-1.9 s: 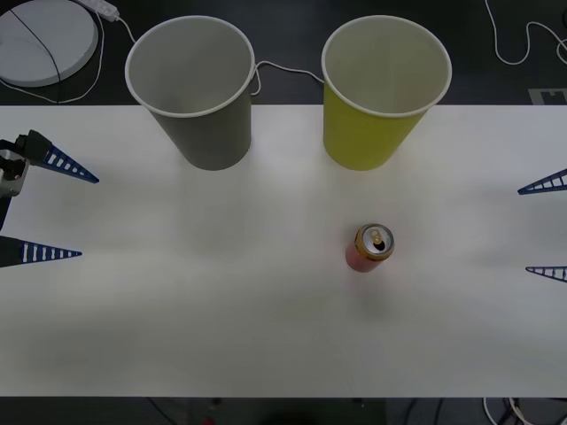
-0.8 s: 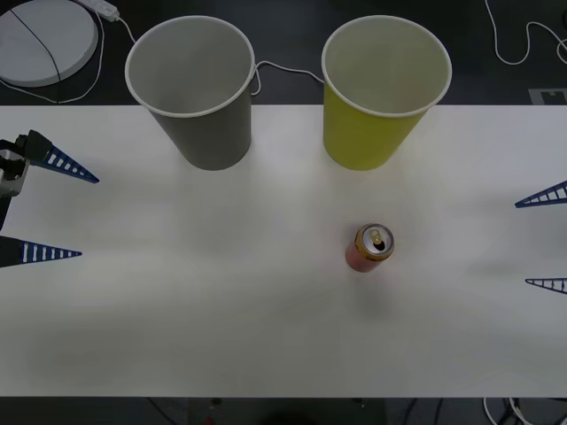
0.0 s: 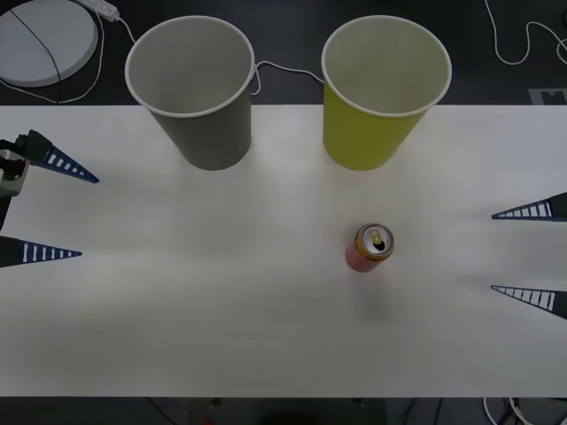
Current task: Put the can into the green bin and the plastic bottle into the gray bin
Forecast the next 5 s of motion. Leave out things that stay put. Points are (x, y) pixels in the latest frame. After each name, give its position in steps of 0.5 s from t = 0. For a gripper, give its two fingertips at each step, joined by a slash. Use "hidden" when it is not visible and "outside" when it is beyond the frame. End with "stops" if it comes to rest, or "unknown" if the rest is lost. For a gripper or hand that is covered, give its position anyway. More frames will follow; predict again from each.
red and gold soda can: (369, 248) (369, 248) (369, 248) (369, 248) (369, 248) (369, 249) (367, 252) (366, 249) (380, 243) (416, 239) (456, 225)
robot's right gripper: (494, 286)/(494, 220) (462, 282)/(467, 222) (423, 280)/(432, 225) (390, 284)/(400, 230) (365, 286)/(377, 234) (347, 283)/(361, 232) (340, 277)/(353, 233) (343, 259)/(347, 247) (360, 255)/(362, 241) (397, 255)/(399, 241) (436, 238)/(439, 225)

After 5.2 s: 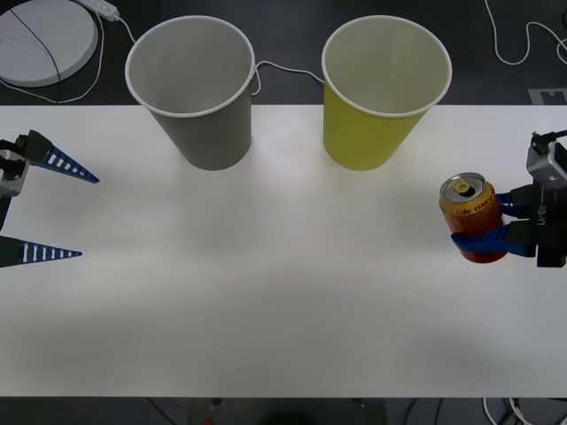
red and gold soda can: (473, 218) (520, 175) (524, 112) (484, 55) (439, 37) (401, 28) (391, 45) (386, 108) (377, 124) (372, 124) (367, 125)
robot's right gripper: (453, 231)/(456, 218) (495, 194)/(499, 183) (497, 131)/(504, 122) (459, 76)/(466, 69) (419, 57)/(428, 49) (380, 47)/(389, 40) (370, 52)/(394, 29) (391, 59)/(422, 26) (435, 84)/(454, 40) (486, 117)/(489, 59) (520, 177)/(514, 108)

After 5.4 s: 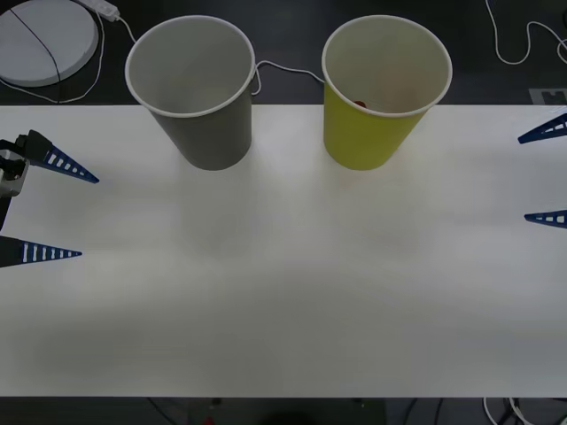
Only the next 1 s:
robot's right gripper: (529, 216)/(522, 145) (531, 245)/(524, 174) (527, 262)/(521, 192)

